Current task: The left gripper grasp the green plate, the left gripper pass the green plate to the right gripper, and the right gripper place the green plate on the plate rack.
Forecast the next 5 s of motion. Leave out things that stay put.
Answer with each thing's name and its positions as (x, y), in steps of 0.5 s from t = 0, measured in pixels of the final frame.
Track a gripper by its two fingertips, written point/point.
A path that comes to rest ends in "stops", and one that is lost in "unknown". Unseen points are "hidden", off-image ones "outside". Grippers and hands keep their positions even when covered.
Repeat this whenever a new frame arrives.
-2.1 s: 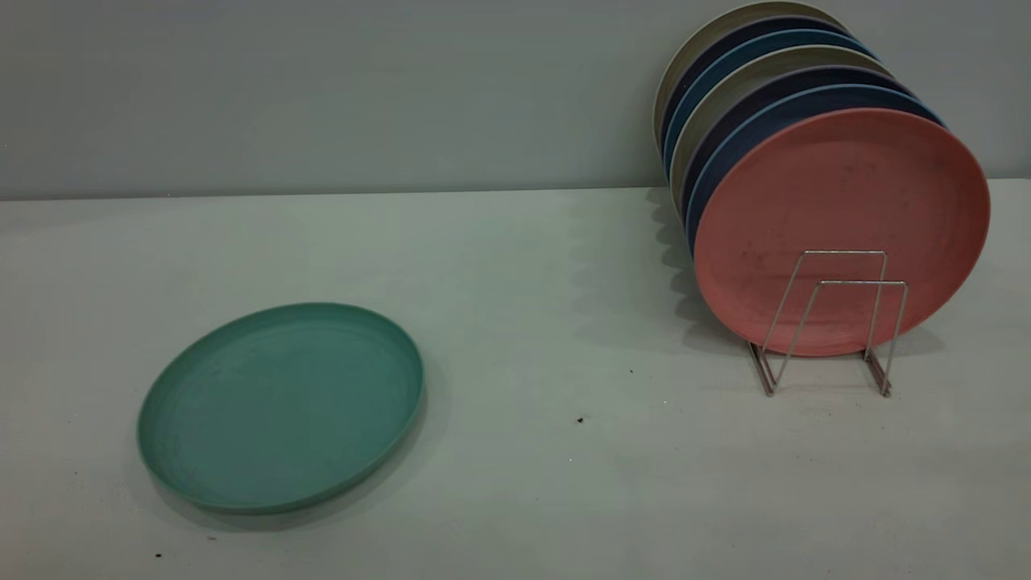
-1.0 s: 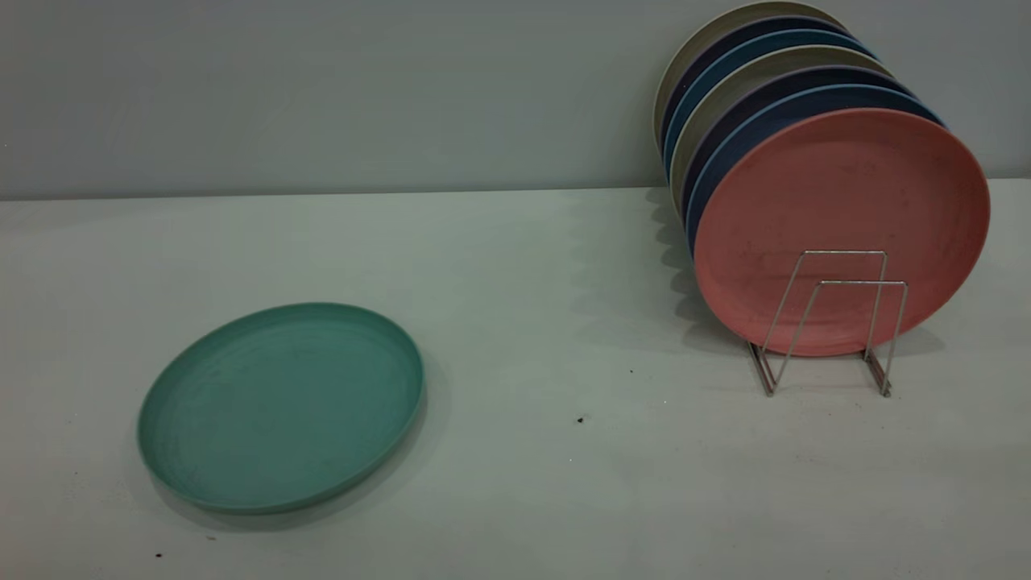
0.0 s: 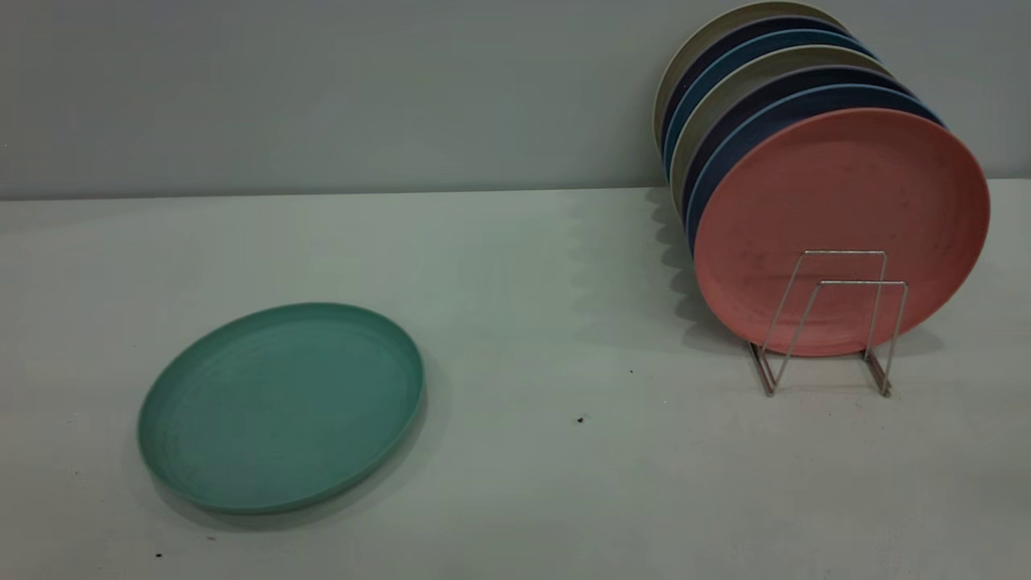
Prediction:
green plate: (282, 408) (282, 408) (282, 408) (282, 408) (282, 408) (284, 407) (297, 408) (337, 392) (393, 360) (450, 328) (474, 314)
robot's left gripper: outside outside outside/(58, 237) (0, 357)/(79, 346) (109, 421)/(171, 403) (148, 442)/(190, 425) (184, 439)/(194, 434) (215, 399)/(216, 398) (271, 333)/(272, 332) (326, 338)/(327, 338) (347, 348)/(356, 341)
robot's right gripper: outside outside (776, 159)/(831, 161) (517, 291)/(579, 292) (506, 329)/(569, 332) (507, 328)/(569, 331) (510, 323)/(573, 328) (577, 296)/(632, 318) (531, 273)/(576, 309) (530, 267)/(575, 305) (557, 287)/(570, 296)

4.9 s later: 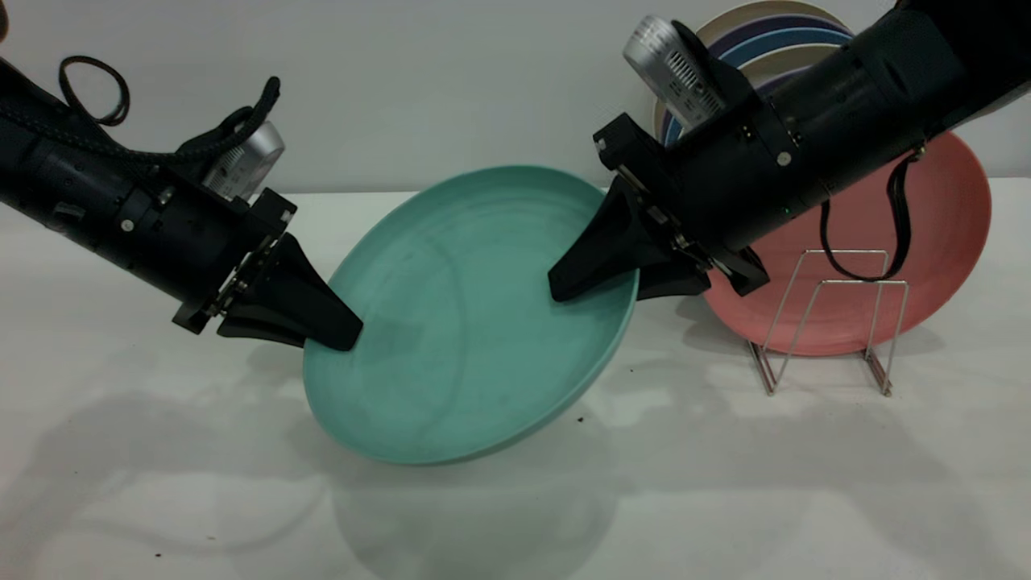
green plate: (472, 314) (486, 314) (643, 171) (729, 163) (815, 156) (859, 172) (857, 223) (863, 260) stops
robot's left gripper: (349, 346)/(353, 342) (329, 324)/(366, 289) (284, 249)/(316, 227) (282, 245)/(315, 222) (282, 246)/(315, 221) (282, 246)/(315, 221) (281, 246)/(315, 221) (277, 214)/(311, 187) outside outside outside
robot's right gripper: (557, 286)/(570, 296) (583, 287)/(592, 291) (741, 108)/(748, 106) outside (924, 55)/(924, 43) (916, 79)/(917, 67) (908, 97)/(911, 63) (864, 28)/(877, 11) outside outside outside

